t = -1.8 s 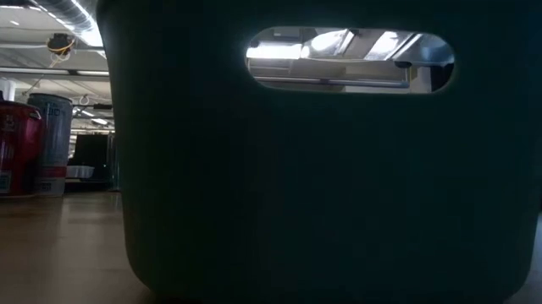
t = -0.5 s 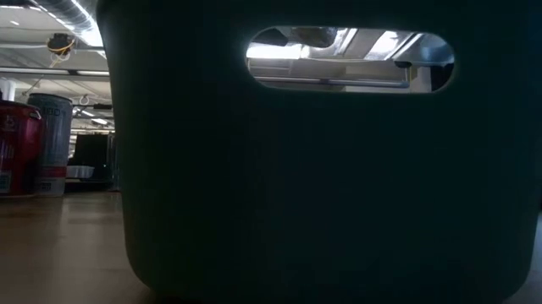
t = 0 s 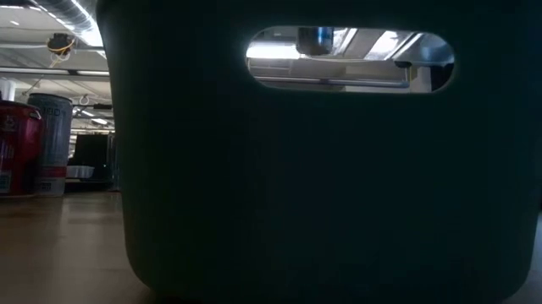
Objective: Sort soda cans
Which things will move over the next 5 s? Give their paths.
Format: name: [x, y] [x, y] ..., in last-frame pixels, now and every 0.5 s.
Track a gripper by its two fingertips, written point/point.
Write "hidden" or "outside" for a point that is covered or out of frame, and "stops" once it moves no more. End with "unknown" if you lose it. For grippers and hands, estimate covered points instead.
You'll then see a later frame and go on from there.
blue and silver can: [315, 20] [301, 75] hidden hidden hidden hidden hidden hidden hidden hidden hidden
right gripper: outside [286, 63]/[311, 66] [277, 117]/[301, 120] outside outside outside [288, 85]/[303, 88] [288, 95]/[307, 98] [287, 109]/[309, 112] [287, 117]/[309, 120] [287, 117]/[309, 120]

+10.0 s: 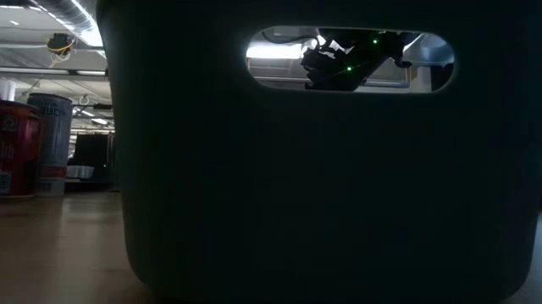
left gripper: outside outside outside [114, 129]/[140, 127] [111, 135]/[138, 133] [108, 140]/[137, 140] [108, 141]/[136, 141] [108, 142]/[135, 142] [109, 142]/[135, 142] [109, 124]/[135, 124] outside
right gripper: [289, 117]/[311, 120] [289, 117]/[311, 120] [289, 117]/[311, 120] [289, 117]/[311, 120] [287, 123]/[309, 127] [285, 130]/[307, 133] [285, 130]/[307, 133] [285, 130]/[307, 133] [285, 130]/[307, 133] [285, 130]/[307, 133] [292, 116]/[315, 120]

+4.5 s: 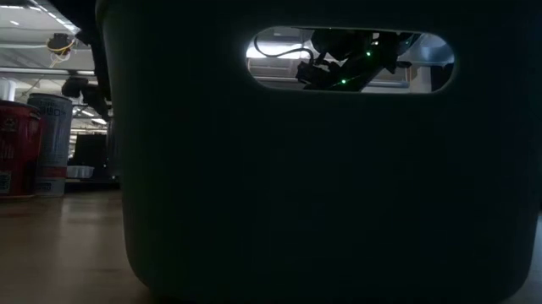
right gripper: [285, 130]/[307, 133] [292, 116]/[315, 120] [307, 97]/[325, 103] [331, 94]/[345, 101] [344, 112]/[364, 117] [348, 121]/[368, 125] [351, 127]/[372, 131] stops

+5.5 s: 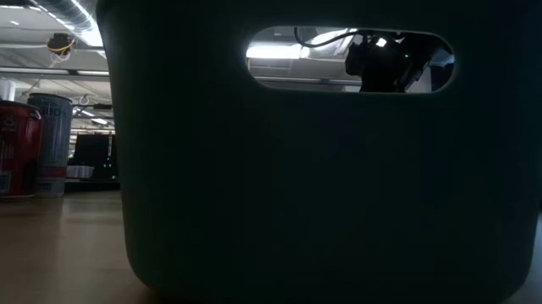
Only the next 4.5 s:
right gripper: [351, 128]/[371, 133] [350, 128]/[370, 132] [349, 127]/[369, 132] [349, 127]/[369, 132] [349, 127]/[369, 132] [353, 119]/[375, 124] [340, 107]/[362, 112] [325, 93]/[343, 100] [312, 79]/[325, 88] [309, 90]/[325, 97]

